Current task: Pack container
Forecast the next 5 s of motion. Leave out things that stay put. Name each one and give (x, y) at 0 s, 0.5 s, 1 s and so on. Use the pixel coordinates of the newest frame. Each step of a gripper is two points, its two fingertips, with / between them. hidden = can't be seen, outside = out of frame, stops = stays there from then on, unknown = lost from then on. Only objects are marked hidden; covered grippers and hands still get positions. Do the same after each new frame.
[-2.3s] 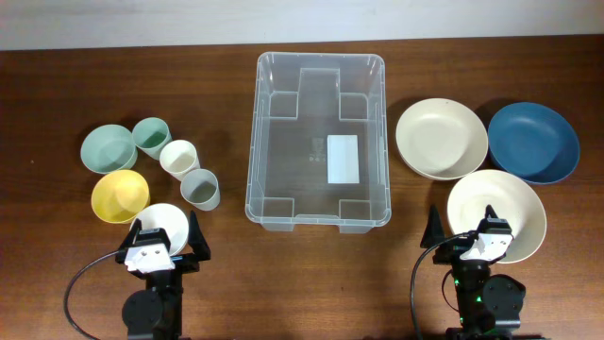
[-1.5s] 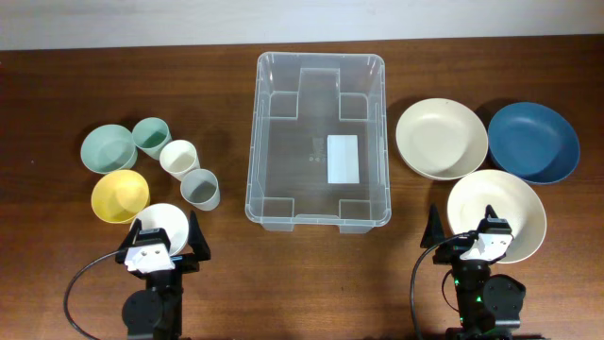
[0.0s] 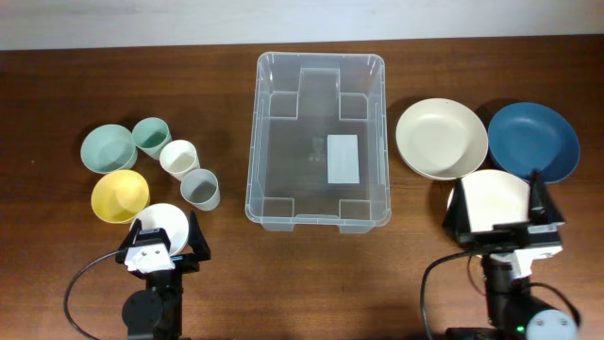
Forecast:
robot's right gripper: (463, 173)/(532, 166) (524, 85)/outside outside outside (588, 86)/outside outside (571, 144)/(598, 174) (541, 150)/(569, 174) (539, 152)/(562, 170) (545, 160)/(559, 171) (553, 167)/(553, 167)

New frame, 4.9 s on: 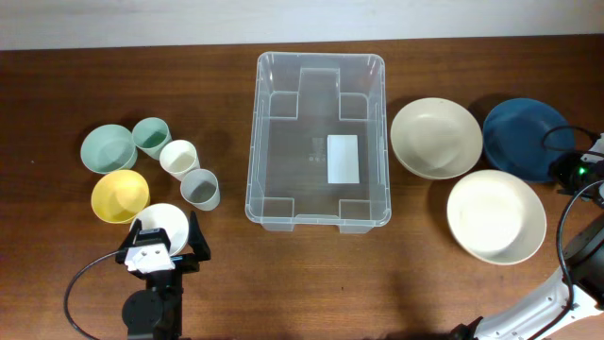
dark blue bowl: (528, 140) (524, 142) (578, 104) (524, 70) (441, 56) (372, 40) (353, 20) (318, 39) (324, 75) (317, 103) (316, 127)
large cream bowl: (496, 217) (494, 230) stops
robot's right gripper: (552, 166)/(554, 168) (561, 157)/(561, 157) outside (533, 55)/(533, 55) (428, 41)/(428, 41) (391, 21)/(391, 21) (404, 6)/(404, 6) (376, 24)/(376, 24) (369, 64)/(369, 64) (352, 88)/(354, 88) (340, 85)/(362, 84)

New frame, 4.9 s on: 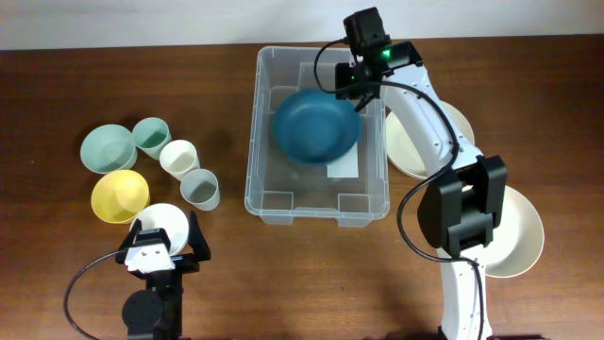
robot's right gripper: (340, 86)/(362, 86) (391, 69)/(419, 72) (441, 99)/(477, 106) (457, 131)/(488, 140) (449, 158)/(468, 163) (462, 151)/(462, 151) (509, 104)/(509, 104) (502, 116)/(502, 116) (510, 166)/(510, 166) (495, 199)/(495, 199) (491, 199)/(491, 199)

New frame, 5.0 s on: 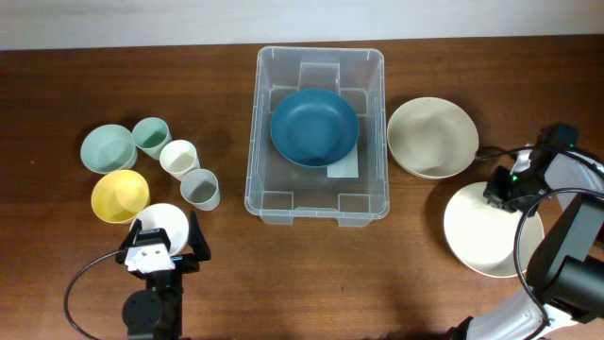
large cream bowl: (494, 230) (508, 195) (512, 186) (512, 185) (512, 185) (512, 187) (502, 163) (443, 116) (386, 77) (360, 95) (333, 113)
large beige bowl: (432, 138) (431, 135) (431, 135) (431, 135) (431, 135) (431, 135) (420, 130) stops
robot's right gripper: (490, 202)/(490, 202) (508, 156)/(515, 160) (507, 137)/(524, 145) (559, 170)/(574, 188) (534, 208)/(547, 226) (526, 224)/(528, 227) (522, 194)/(522, 194) (539, 134)/(539, 134) (414, 81)/(414, 81) (374, 92)/(374, 92) (347, 98)/(368, 96)

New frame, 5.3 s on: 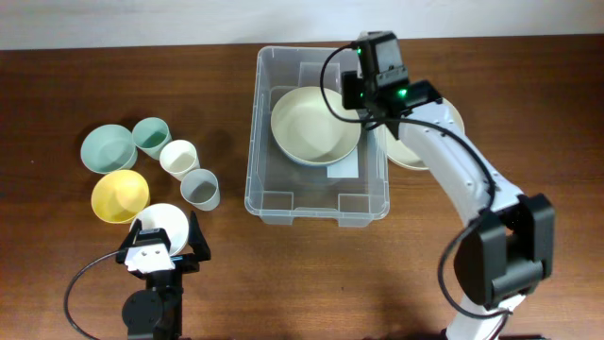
large beige bowl: (419, 129) (419, 129) (419, 129) (419, 129) (419, 129) (419, 133) (443, 134) (470, 126) (386, 98) (334, 108) (320, 118)
robot's right gripper: (351, 81)/(374, 79) (473, 89)/(499, 99) (459, 129)/(476, 138) (449, 138)/(465, 146) (445, 141)/(459, 148) (449, 144)/(449, 144) (477, 147)/(477, 147) (498, 146)/(498, 146) (429, 84)/(429, 84) (370, 97)/(370, 97) (352, 95)/(364, 92)

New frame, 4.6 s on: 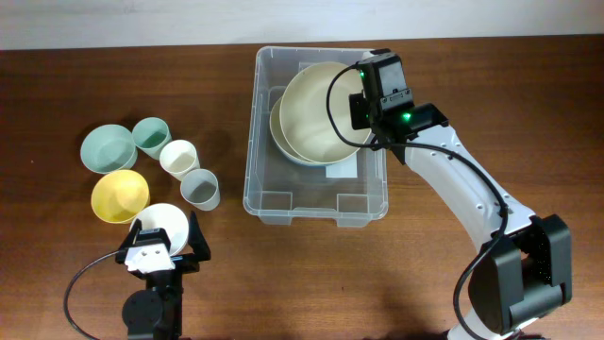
large beige bowl: (327, 112) (319, 119) (315, 123) stops
robot's left gripper: (141, 220)/(192, 212) (141, 220)/(192, 212) (141, 220)/(192, 212) (141, 220)/(192, 212) (141, 220)/(192, 212) (141, 217)/(192, 210) (121, 202)/(181, 198) (109, 141)/(173, 140) (135, 145)/(191, 144) (166, 162)/(196, 159) (173, 186)/(201, 181)
robot's right gripper: (369, 98)/(370, 98) (341, 97)/(372, 91) (329, 98)/(369, 89) (426, 104)/(472, 111) (464, 106)/(510, 120) stops

